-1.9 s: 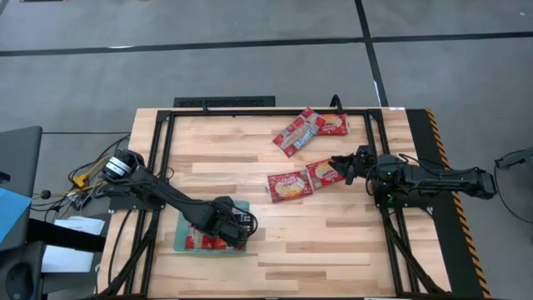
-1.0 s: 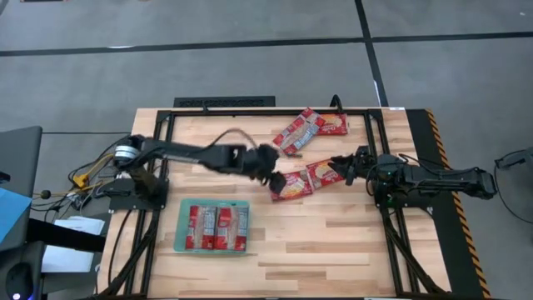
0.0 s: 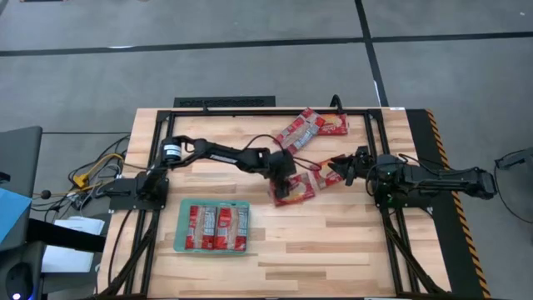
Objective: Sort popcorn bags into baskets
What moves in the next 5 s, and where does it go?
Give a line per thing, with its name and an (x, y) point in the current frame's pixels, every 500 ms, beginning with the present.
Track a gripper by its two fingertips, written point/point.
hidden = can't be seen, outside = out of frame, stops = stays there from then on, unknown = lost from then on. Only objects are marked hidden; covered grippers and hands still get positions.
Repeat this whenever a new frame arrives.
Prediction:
red popcorn bag: (292, 189) (289, 188) (274, 191) (241, 210) (218, 225) (206, 225) (203, 225) (202, 227) stops
robot's left gripper: (283, 180)/(284, 189) (283, 182)/(283, 182) (274, 183)/(274, 183) (230, 203)/(230, 203) (194, 219)/(194, 219) (195, 218)/(195, 218) (189, 218)/(192, 218) (197, 212)/(208, 214) (212, 221)/(212, 222) (199, 221)/(200, 221) (216, 216)/(216, 216)

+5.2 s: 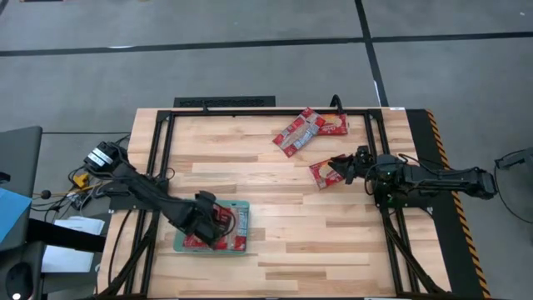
red popcorn bag with nutrition label: (295, 137) (295, 137) (295, 137) (295, 137) (295, 137) (295, 137) (295, 136) (298, 134) (301, 133) (277, 150) (250, 176)
robot's left gripper: (217, 214)/(217, 214) (207, 212)/(207, 212) (207, 209)/(207, 209) (254, 162)/(262, 169) (265, 119)/(276, 126) (287, 123)/(295, 133) (283, 131)/(290, 138) (289, 128)/(289, 129) (294, 124)/(294, 124) (279, 138)/(279, 138) (252, 166)/(252, 166)
robot's right gripper: (329, 161)/(332, 157) (329, 161)/(332, 158) (329, 161)/(332, 158) (330, 158)/(333, 154) (330, 156)/(334, 152) (331, 152)/(336, 149) stops

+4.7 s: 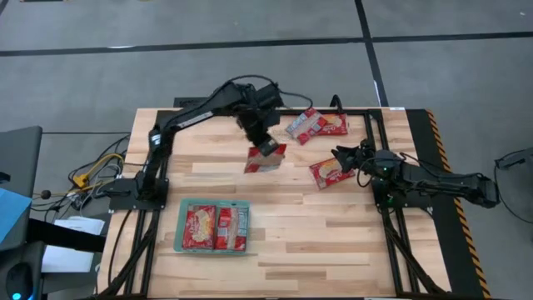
red popcorn bag with nutrition label: (265, 158) (241, 188) (240, 182) (241, 177) (242, 175) (242, 175) (249, 177) (256, 179) (260, 179) (253, 184) (248, 183)
robot's left gripper: (268, 148)/(268, 148) (240, 176)/(240, 176) (218, 197)/(218, 197) (217, 172)/(228, 176) (231, 160)/(245, 164) (233, 167)/(245, 168) (243, 173)/(252, 173) (249, 172)/(250, 172) (257, 163)/(258, 163) (251, 176)/(251, 176) (235, 184)/(236, 184)
robot's right gripper: (332, 150)/(337, 147) (332, 150)/(337, 147) (332, 150)/(337, 148) (327, 160)/(332, 157) stops

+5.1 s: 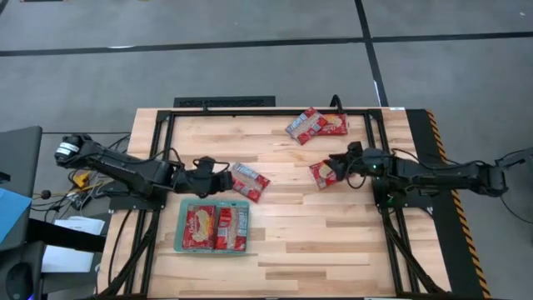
red popcorn bag with nutrition label: (247, 182) (247, 182) (247, 182) (253, 185) (256, 185) (258, 185) (260, 185) (244, 209) (227, 227) stops
robot's left gripper: (235, 182)/(236, 182) (226, 166)/(237, 167) (222, 168)/(233, 168) (238, 177)/(247, 177) (241, 177)/(242, 177) (248, 168)/(248, 168) (256, 167)/(256, 167) (245, 196)/(245, 196) (228, 212)/(228, 212) (227, 217)/(227, 217) (232, 224)/(232, 224)
robot's right gripper: (324, 159)/(329, 155) (298, 163)/(305, 157) (275, 186)/(281, 181) (267, 190)/(273, 183) (266, 187)/(272, 180) (272, 174)/(277, 166) (284, 164)/(290, 156) (288, 169)/(294, 160) (287, 175)/(293, 166) stops

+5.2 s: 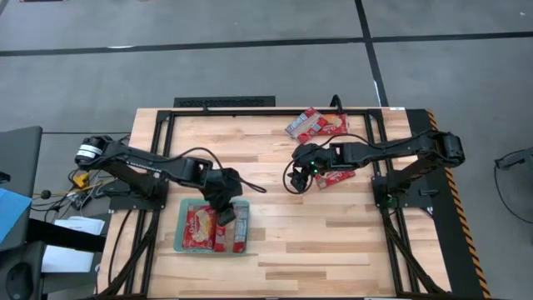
red popcorn bag with nutrition label: (306, 126) (306, 126) (306, 126) (306, 126) (306, 126) (306, 126) (306, 126) (301, 131) (288, 154) (273, 187) (273, 187)
red popcorn bag: (327, 125) (327, 125) (327, 125) (327, 125) (327, 125) (327, 125) (327, 125) (322, 128) (311, 145) (297, 171) (298, 170)
robot's left gripper: (235, 216)/(235, 217) (235, 198)/(239, 206) (257, 157)/(263, 163) (287, 141)/(292, 144) (296, 118)/(304, 119) (294, 119)/(303, 120) (301, 119)/(307, 120) (276, 105)/(282, 109) (248, 104)/(253, 110) (244, 136)/(249, 142) (254, 164)/(263, 171)
robot's right gripper: (288, 175)/(294, 166) (288, 174)/(294, 165) (305, 160)/(314, 153) (331, 150)/(342, 145) (324, 140)/(334, 137) (325, 140)/(335, 138) (320, 120)/(330, 118) (313, 127)/(323, 125) (293, 164)/(302, 161) (283, 173)/(292, 170) (292, 178)/(302, 175)

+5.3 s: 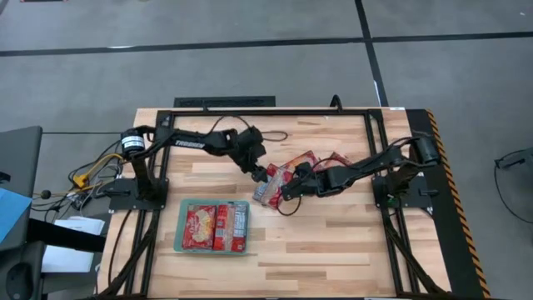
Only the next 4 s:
red popcorn bag with nutrition label: (273, 187) (273, 187) (273, 187) (275, 186) (270, 178) (242, 178) (204, 201) (201, 212) (198, 223)
robot's left gripper: (261, 172)/(269, 179) (259, 178)/(268, 183) (262, 186)/(271, 190) (266, 186)/(267, 186) (274, 166)/(274, 166) (229, 177)/(229, 177) (200, 200)/(200, 200) (194, 213)/(194, 213) (191, 220)/(192, 220)
robot's right gripper: (287, 186)/(297, 183) (286, 191)/(295, 188) (281, 194)/(290, 190) (283, 192)/(292, 187) (301, 174)/(310, 170) (306, 166)/(316, 161) (306, 165)/(316, 160) (307, 160)/(317, 156) (307, 160)/(317, 156)

